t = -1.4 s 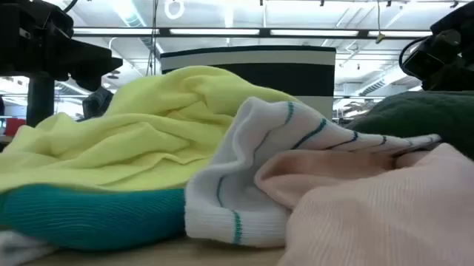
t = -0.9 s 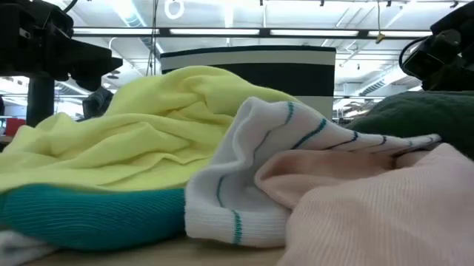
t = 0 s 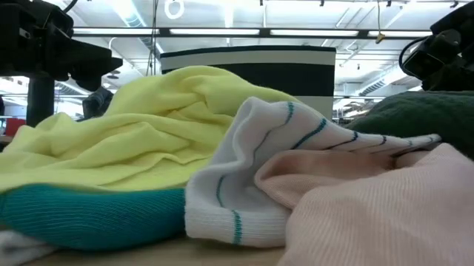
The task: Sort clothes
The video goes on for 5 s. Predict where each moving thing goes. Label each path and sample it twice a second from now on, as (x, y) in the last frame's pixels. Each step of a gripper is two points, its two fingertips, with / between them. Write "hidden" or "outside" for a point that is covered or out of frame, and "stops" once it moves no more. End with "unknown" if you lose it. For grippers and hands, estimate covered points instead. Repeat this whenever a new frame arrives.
robot's right gripper: (405, 117)/(394, 124) (405, 116)/(394, 124) (405, 116)/(394, 124) (405, 117)/(394, 124) (405, 117)/(394, 124) (405, 116)/(394, 124) (404, 115)/(393, 123) (393, 91)/(382, 101) (376, 92)/(373, 99) (381, 47)/(382, 48) (386, 71)/(390, 71)

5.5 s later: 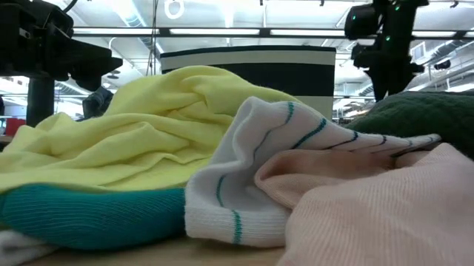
black garment: hidden hidden hidden hidden (409, 79) (363, 70) (318, 41) hidden hidden hidden hidden
black and white striped basket: (248, 100) (248, 100) (249, 99) (262, 95) (291, 90) (267, 95) (259, 96) stops
robot's right gripper: (376, 105)/(388, 106) (370, 139)/(386, 137) (380, 163)/(383, 163) (405, 104)/(407, 104) (387, 54)/(389, 54) (351, 34)/(353, 35) outside (284, 13)/(286, 15) (260, 64)/(264, 67) (267, 47)/(274, 54) (316, 1)/(320, 12)

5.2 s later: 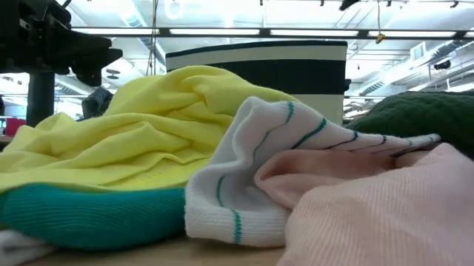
blue plaid garment: (104, 120) (104, 120) (104, 120) (104, 120) (104, 120) (104, 120) (104, 120) (104, 120) hidden (95, 117) (101, 86)
robot's left gripper: (121, 53)/(110, 43) (121, 47)/(112, 35) (109, 34)/(108, 24) (111, 63)/(115, 56) (119, 91)/(126, 87) (125, 109)/(134, 106) (120, 111)/(135, 108) (124, 141)/(138, 142) (127, 159)/(133, 160) (113, 125)/(113, 125) (123, 55)/(123, 54)
robot's right gripper: (336, 1)/(342, 11) (344, 42)/(350, 52) (354, 68)/(355, 80) (349, 70)/(349, 83) (349, 54)/(347, 68) (346, 54)/(344, 68) (347, 56)/(345, 70) (347, 56)/(345, 70) (347, 56)/(345, 70) (348, 59)/(346, 72) (362, 77)/(358, 87)

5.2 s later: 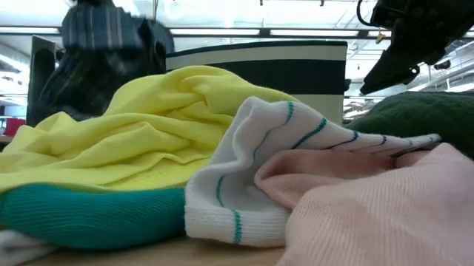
blue plaid garment: (104, 74) (152, 55) (175, 54) (156, 71) (153, 74) (149, 76) (148, 76) (148, 76) (156, 78) (163, 79) (159, 64)
robot's left gripper: (129, 23)/(129, 22) outside (255, 5)/(255, 5) (260, 82)/(262, 81) (255, 123)/(261, 120) (239, 57)/(244, 52) (189, 7)/(193, 2) (137, 36)/(141, 28) (133, 94)/(137, 90) (132, 133)/(136, 132) (153, 61)/(153, 61)

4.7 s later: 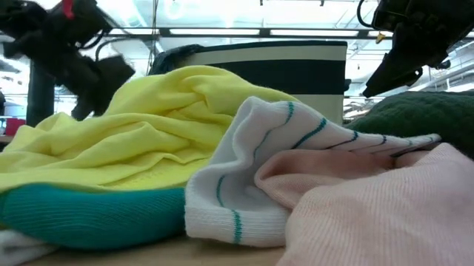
blue plaid garment: (164, 78) (156, 55) (176, 35) (209, 33) (244, 35) (222, 44) (200, 53) (194, 52) stops
robot's left gripper: (140, 122)/(140, 122) (160, 9)/(160, 9) outside outside outside (243, 80)/(243, 80) (233, 136)/(237, 135) (238, 129)/(246, 126) (240, 79)/(247, 74) (215, 56)/(220, 50) (221, 116)/(229, 111)

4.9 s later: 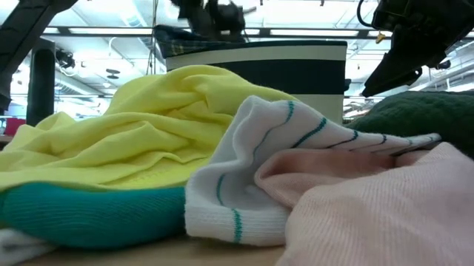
yellow shirt: (154, 134) (154, 134) (154, 134) (154, 134) (154, 134) (154, 134) (154, 134) (154, 134) (153, 132) (165, 107) (191, 77)
robot's left gripper: (220, 103)/(228, 98) (220, 150)/(228, 148) (236, 115)/(244, 112) (228, 53)/(234, 48) (186, 24)/(189, 15) (150, 49)/(150, 39) (141, 77)/(141, 69) stops
robot's right gripper: (366, 87)/(363, 95) (366, 87)/(363, 95) (366, 88)/(363, 95) (367, 89)/(364, 96) (366, 87)/(363, 95) (355, 72)/(353, 83) (296, 83)/(295, 91) (223, 100)/(225, 105) (220, 153)/(220, 153) (220, 30)/(220, 30) outside

